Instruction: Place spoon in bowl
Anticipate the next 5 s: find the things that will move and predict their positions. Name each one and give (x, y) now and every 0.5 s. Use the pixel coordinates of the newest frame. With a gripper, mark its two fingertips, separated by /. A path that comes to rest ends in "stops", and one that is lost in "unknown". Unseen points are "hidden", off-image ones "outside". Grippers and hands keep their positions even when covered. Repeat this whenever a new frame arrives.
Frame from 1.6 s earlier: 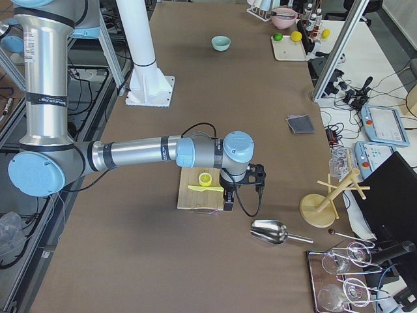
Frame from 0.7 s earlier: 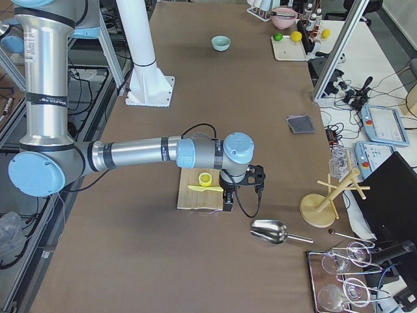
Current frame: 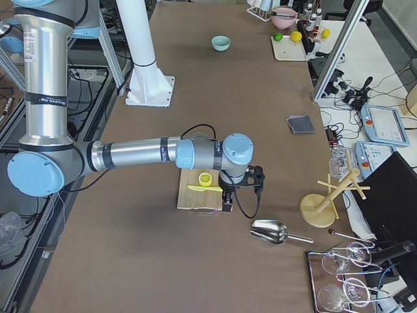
mint green bowl: (221, 43) (221, 43) (221, 43) (221, 43) (221, 43) (220, 41) (220, 40) (222, 40) (232, 50) (242, 59) (240, 68)
robot's left gripper: outside outside (238, 9)/(238, 12) (235, 22)/(236, 25) (229, 33)/(228, 36) (222, 37)/(221, 41) (220, 42)/(219, 43) (218, 39)/(218, 39) (230, 42)/(230, 42) (238, 58)/(238, 58) (232, 71)/(232, 71)
robot's right gripper: (226, 185)/(225, 207) (227, 184)/(226, 206) (230, 179)/(231, 201) (233, 173)/(236, 193) (233, 167)/(236, 187) (233, 158)/(234, 177) (233, 156)/(234, 176) (232, 157)/(233, 176) (233, 150)/(234, 168) (233, 139)/(234, 155) (233, 133)/(233, 149)

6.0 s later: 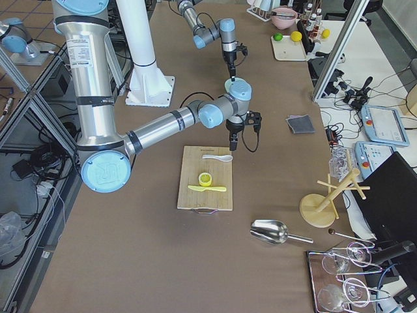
white spoon: (218, 157) (218, 157) (218, 157) (218, 157) (218, 157) (218, 157) (218, 157) (220, 152) (222, 146) (228, 125) (235, 105)
robot's left gripper: (231, 80)/(231, 82) (233, 68)/(236, 73) (237, 60)/(240, 64) (238, 58)/(240, 62) (238, 58)/(241, 62) (238, 58)/(241, 62) (238, 58)/(241, 62) (239, 58)/(241, 62) (243, 50)/(244, 55) (249, 42)/(251, 48) (247, 36)/(246, 43)
robot's right gripper: (232, 134)/(232, 150) (228, 137)/(228, 152) (221, 143)/(222, 157) (214, 147)/(215, 162) (213, 153)/(213, 168) (213, 153)/(214, 167) (214, 154)/(213, 163) (214, 155)/(214, 157) (217, 146)/(217, 149) (224, 131)/(225, 133) (233, 107)/(234, 110)

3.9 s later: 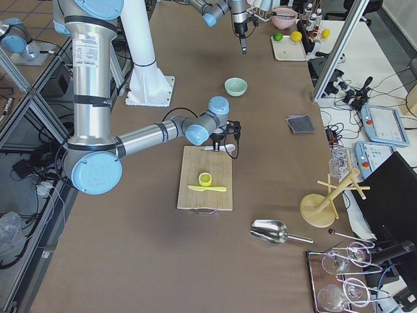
white spoon: (221, 148) (227, 127) (234, 107) (238, 90) (236, 82) (235, 78) (234, 78) (232, 81) (231, 85) stops
robot's left gripper: (242, 50)/(243, 55) (249, 43)/(250, 48) (247, 37)/(247, 44) (246, 26)/(244, 33) (246, 20)/(244, 28) stops
robot's right gripper: (216, 147)/(216, 150) (224, 133)/(224, 135) (233, 110)/(233, 113) (232, 87)/(232, 89) (231, 78)/(231, 80) (231, 76)/(232, 78) (229, 78)/(230, 80) (227, 83)/(228, 85) (226, 85)/(227, 86) (226, 78)/(228, 84) (227, 70)/(231, 80)

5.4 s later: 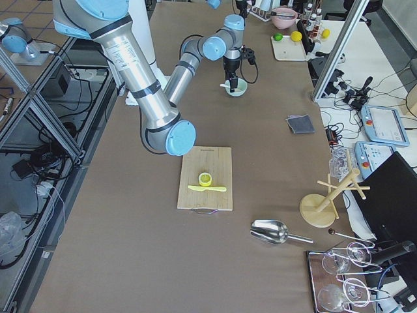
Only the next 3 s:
robot's left gripper: (244, 20)/(242, 27) (242, 9)/(240, 16) outside stops
robot's right gripper: (227, 80)/(232, 92) (236, 105)/(240, 118) (240, 146)/(246, 164) (231, 184)/(234, 206) (226, 206)/(226, 230) (225, 213)/(225, 238) (226, 215)/(226, 240)

